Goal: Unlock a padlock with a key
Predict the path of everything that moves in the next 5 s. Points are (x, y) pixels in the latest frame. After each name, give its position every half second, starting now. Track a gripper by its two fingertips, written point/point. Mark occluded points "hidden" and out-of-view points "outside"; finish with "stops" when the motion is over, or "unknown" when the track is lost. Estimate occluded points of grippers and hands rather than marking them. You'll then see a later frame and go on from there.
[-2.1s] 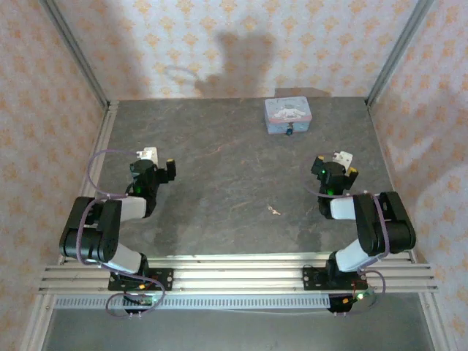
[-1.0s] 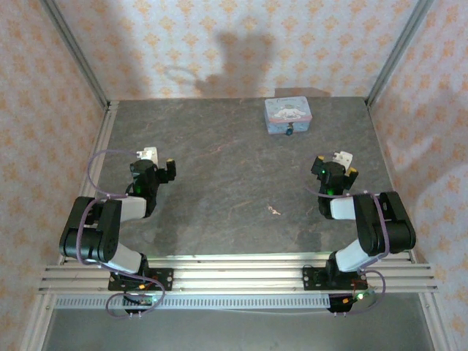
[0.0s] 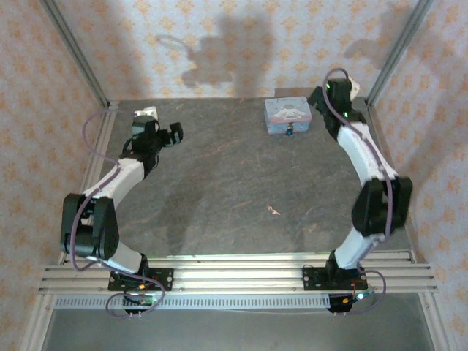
light blue tin box: (287, 116) (287, 116) (270, 116) (247, 132) (228, 148) (226, 148) (218, 146) stops
small blue padlock: (290, 130) (290, 130) (276, 131) (253, 149) (234, 166) (233, 164) (223, 163) (221, 163) (219, 162) hidden hidden
robot's left gripper: (152, 130)/(177, 126) (200, 125)/(220, 121) (204, 135)/(222, 130) (201, 139)/(218, 134) (196, 151)/(204, 147) (191, 148)/(201, 144) (197, 158)/(206, 154) (193, 156)/(204, 151) (208, 184)/(220, 184) (223, 196)/(235, 197) (222, 195)/(234, 196)
robot's right gripper: (315, 98)/(340, 107) (291, 104)/(311, 115) (275, 115)/(288, 119) (249, 132)/(263, 134) (227, 154)/(245, 158) (245, 138)/(264, 145) (224, 142)/(237, 144) (225, 141)/(243, 144) (262, 180)/(278, 179) (266, 203)/(275, 201) (263, 206)/(271, 204)

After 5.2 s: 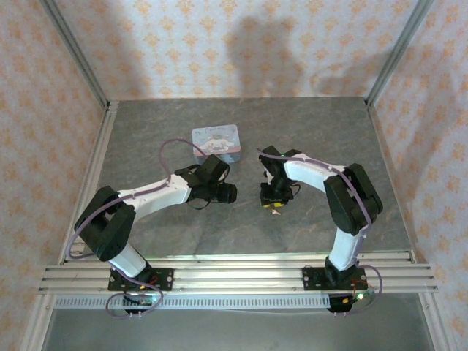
small silver keys: (273, 211) (274, 212) (275, 213) hidden hidden hidden hidden hidden (216, 186) stops
robot's left gripper: (222, 195)/(234, 196) (221, 195)/(233, 196) (220, 195)/(232, 196) (217, 195)/(229, 197) (212, 195)/(225, 197) (208, 183)/(221, 186) (206, 177)/(218, 180) (214, 173)/(221, 175) (213, 176)/(217, 177) (215, 178)/(216, 178) (213, 178)/(213, 178)
robot's right gripper: (264, 207)/(272, 205) (264, 211)/(271, 209) (267, 211)/(271, 210) (267, 211)/(268, 211) (267, 211)/(267, 211) (260, 206)/(260, 206) (240, 187)/(240, 187) (222, 190)/(222, 190) (219, 187)/(219, 187) stops

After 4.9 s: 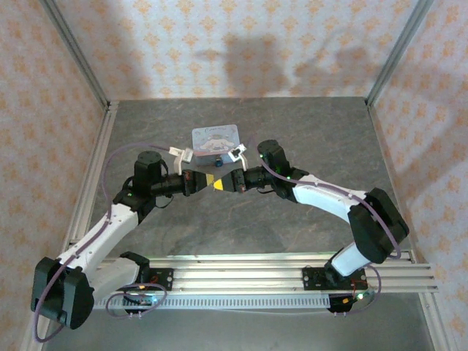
small silver keys: (214, 186) (214, 185) (214, 184) (217, 181) (218, 178) (218, 176) (218, 174) (219, 171) (219, 172) (218, 175) (218, 178)
robot's left gripper: (213, 178)/(213, 178) (212, 177)/(212, 178) (212, 177)/(212, 177) (215, 174)/(215, 174) (220, 176)/(220, 176) (216, 168)/(220, 172) (216, 172)/(218, 173) (216, 172)/(217, 172) (217, 174)/(217, 174) stops
robot's right gripper: (215, 187)/(215, 186) (215, 184)/(216, 183) (216, 183)/(219, 180) (219, 187)/(220, 182) (219, 188)/(219, 188) (219, 183)/(219, 183) (219, 178)/(219, 178) (217, 180)/(217, 180) (217, 181)/(217, 181) (217, 181)/(219, 179) (228, 168)/(232, 164)

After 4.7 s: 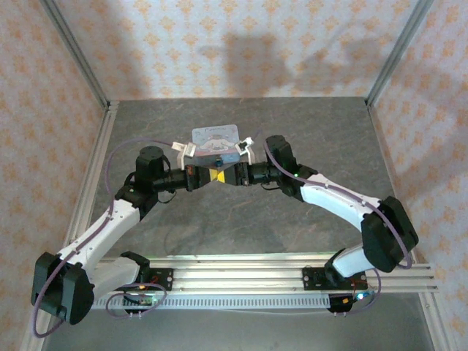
robot's left gripper: (217, 174)/(217, 174) (218, 177)/(218, 177) (218, 183)/(218, 183) (218, 184)/(218, 184) (212, 171)/(217, 175) (217, 172)/(220, 175) (218, 175)/(219, 175) (217, 175)/(217, 176) (217, 176)/(217, 176) (212, 172)/(216, 175) (212, 170)/(216, 171)
robot's right gripper: (218, 179)/(221, 177) (226, 170)/(230, 165) (220, 182)/(223, 177) (219, 181)/(219, 181) (221, 175)/(221, 175) (220, 168)/(220, 168) stops

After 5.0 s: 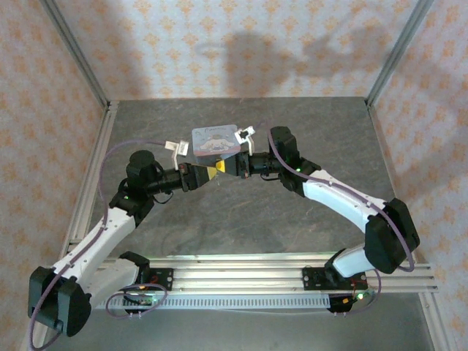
small silver keys: (218, 177) (217, 175) (218, 176) (218, 176) (219, 176) (218, 176) (217, 176) (216, 174) (210, 173) (210, 172) (213, 170)
robot's left gripper: (212, 169)/(216, 171) (214, 171)/(216, 173) (216, 173)/(217, 174) (216, 174)/(217, 175) (215, 174)/(215, 174) (214, 173)/(217, 175) (215, 172)/(216, 172) (215, 172)/(215, 172) (207, 176)/(207, 176) (206, 170)/(206, 170) (211, 172)/(211, 172)
robot's right gripper: (217, 167)/(217, 167) (216, 166)/(216, 166) (215, 166)/(215, 166) (217, 167)/(217, 167) (217, 165)/(217, 165) (216, 165)/(216, 165) (216, 166)/(216, 166) (216, 166)/(216, 166) (226, 159)/(232, 155) (221, 147)/(229, 146) (209, 163)/(212, 160)

